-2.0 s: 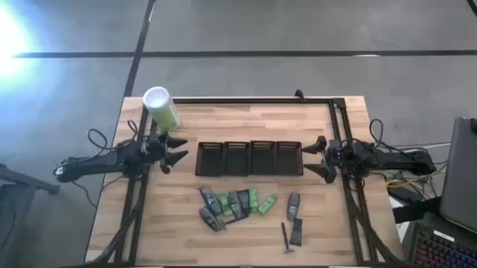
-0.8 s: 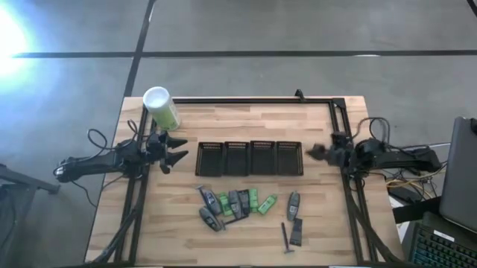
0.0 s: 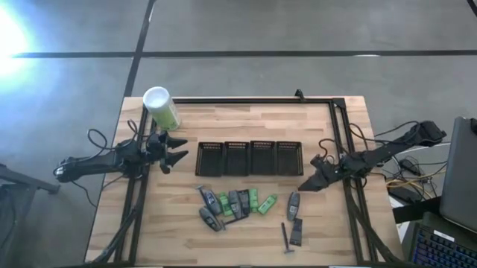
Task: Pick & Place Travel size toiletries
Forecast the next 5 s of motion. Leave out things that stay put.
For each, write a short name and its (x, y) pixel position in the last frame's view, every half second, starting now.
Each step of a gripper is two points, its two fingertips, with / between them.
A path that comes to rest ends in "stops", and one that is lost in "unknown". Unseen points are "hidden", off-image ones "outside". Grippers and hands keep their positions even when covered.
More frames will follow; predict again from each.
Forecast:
gray deodorant bottle: (293, 206) (293, 206) (293, 206) (293, 206) (293, 206) (293, 206) (293, 204) (294, 203) (291, 159) stops
robot's left gripper: (187, 142)/(188, 152) (187, 142)/(188, 152) (187, 142)/(188, 152) (187, 142)/(188, 152) (187, 142)/(188, 152) (187, 142)/(188, 152) (187, 142)/(188, 152) (187, 142)/(188, 152) (187, 142)/(188, 152) (187, 142)/(188, 152) (187, 141)/(186, 142)
robot's right gripper: (301, 184)/(297, 189) (297, 206)/(304, 210) (289, 211)/(303, 211) (284, 221)/(301, 221) (282, 203)/(300, 202) (283, 204)/(300, 204) (288, 202)/(297, 200) (291, 177)/(301, 175) (283, 155)/(291, 153) (282, 154)/(296, 152) (273, 154)/(289, 149)

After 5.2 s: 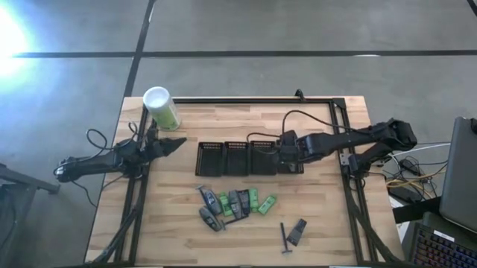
gray deodorant bottle: (210, 219) (210, 219) (210, 219) (210, 219) (210, 219) (212, 216) (218, 203) (238, 172) (247, 173) stops
robot's left gripper: (186, 140)/(185, 140) (190, 170)/(192, 176) (199, 210)/(194, 223) (210, 212)/(203, 224) (211, 209)/(204, 220) (210, 213)/(204, 221) (214, 193)/(213, 204) (235, 165)/(236, 176) (246, 167)/(247, 178) stops
robot's right gripper: (273, 157)/(289, 152) (279, 169)/(293, 160) (285, 169)/(297, 157) (291, 165)/(303, 154) (295, 165)/(308, 155) (293, 166)/(306, 155) (269, 174)/(276, 165) (253, 176)/(259, 170) (251, 176)/(257, 169) (249, 174)/(254, 171) (249, 173)/(253, 171)

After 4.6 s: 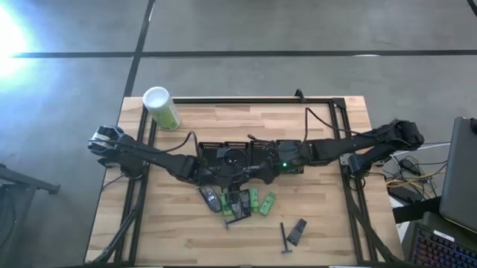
gray deodorant bottle: (248, 173) (248, 173) (249, 172) (273, 161) (291, 153) (285, 157) stops
gray deodorant bottle: (212, 199) (212, 199) (212, 199) (212, 199) (212, 199) (212, 199) (212, 199) hidden hidden (213, 180) (221, 150)
blue disposable razor: (204, 197) (204, 197) (204, 197) (204, 197) (204, 197) (204, 197) (204, 197) hidden hidden (191, 203) (191, 203)
robot's left gripper: (247, 167)/(248, 178) (246, 167)/(247, 178) (245, 163)/(247, 176) (230, 160)/(234, 180) (219, 160)/(224, 178) (213, 167)/(216, 186) (216, 185)/(208, 202) (223, 194)/(214, 210) (215, 195)/(210, 206) (224, 185)/(221, 196) (229, 140)/(232, 152)
robot's right gripper: (249, 175)/(254, 171) (249, 173)/(253, 171) (250, 172)/(252, 170) (271, 161)/(275, 159) (291, 147)/(296, 145) (284, 157)/(293, 154) (283, 155)/(295, 150) (281, 157)/(296, 150) (282, 157)/(295, 151) (273, 168)/(284, 162) (255, 158)/(259, 153)

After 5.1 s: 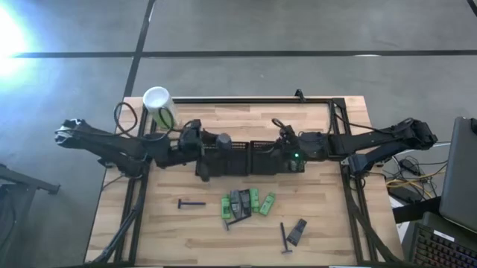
gray deodorant bottle: (223, 144) (238, 129) (256, 134) (258, 139) (260, 142) (261, 141) (281, 139) (292, 146) (291, 155) stops
robot's left gripper: (227, 134)/(230, 146) (240, 120)/(246, 128) (258, 125)/(263, 133) (262, 134)/(265, 144) (263, 136)/(266, 146) (262, 140)/(265, 151) (248, 140)/(255, 155) (232, 151)/(238, 167) (224, 160)/(229, 175) (234, 186)/(229, 201) (242, 192)/(232, 202)
robot's right gripper: (255, 153)/(259, 147) (253, 144)/(262, 132) (246, 148)/(259, 132) (251, 152)/(260, 140) (253, 148)/(258, 140) (255, 147)/(258, 143) (280, 143)/(283, 140) (289, 159)/(290, 159) (286, 161)/(288, 160) (284, 170)/(292, 164) (294, 179)/(304, 167)

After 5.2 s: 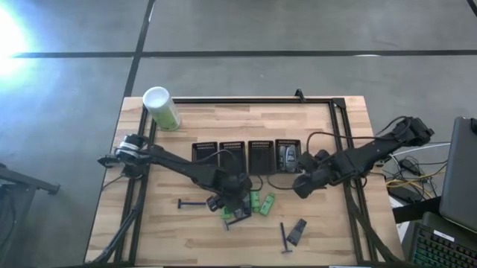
gray deodorant bottle: (236, 204) (237, 205) (238, 206) (240, 201) (247, 190) (261, 172) (263, 170) stops
robot's left gripper: (244, 194)/(232, 202) (240, 196)/(230, 204) (238, 197)/(230, 206) (237, 198)/(231, 205) (242, 183)/(239, 193) (255, 165)/(255, 176) (257, 162)/(257, 173) (258, 162)/(259, 173) stops
robot's right gripper: (295, 181)/(306, 168) (296, 182)/(306, 170) (295, 179)/(305, 169) (295, 178)/(304, 170) (288, 181)/(294, 174) (276, 174)/(282, 171) (267, 169)/(274, 168) (262, 169)/(267, 168) (263, 170)/(266, 170) (260, 170)/(267, 168) (259, 167)/(266, 165)

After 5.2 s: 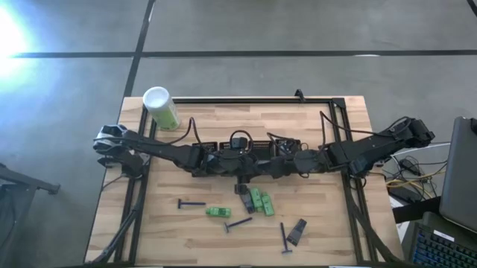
gray deodorant bottle: (263, 167) (263, 167) (263, 167) (274, 165) (287, 154) (289, 150) (282, 150) stops
robot's left gripper: (261, 159)/(261, 170) (261, 159)/(262, 170) (262, 154)/(263, 171) (251, 155)/(252, 171) (242, 156)/(244, 171) (239, 155)/(242, 171) (237, 154)/(239, 169) (224, 170)/(221, 185) (201, 195)/(196, 209) (190, 200)/(188, 212) (188, 202)/(187, 209)
robot's right gripper: (259, 166)/(266, 164) (260, 166)/(265, 165) (261, 167)/(265, 166) (268, 167)/(272, 165) (286, 157)/(293, 155) (284, 148)/(291, 147) (280, 150)/(290, 148) (279, 152)/(292, 147) (280, 160)/(292, 151) stops

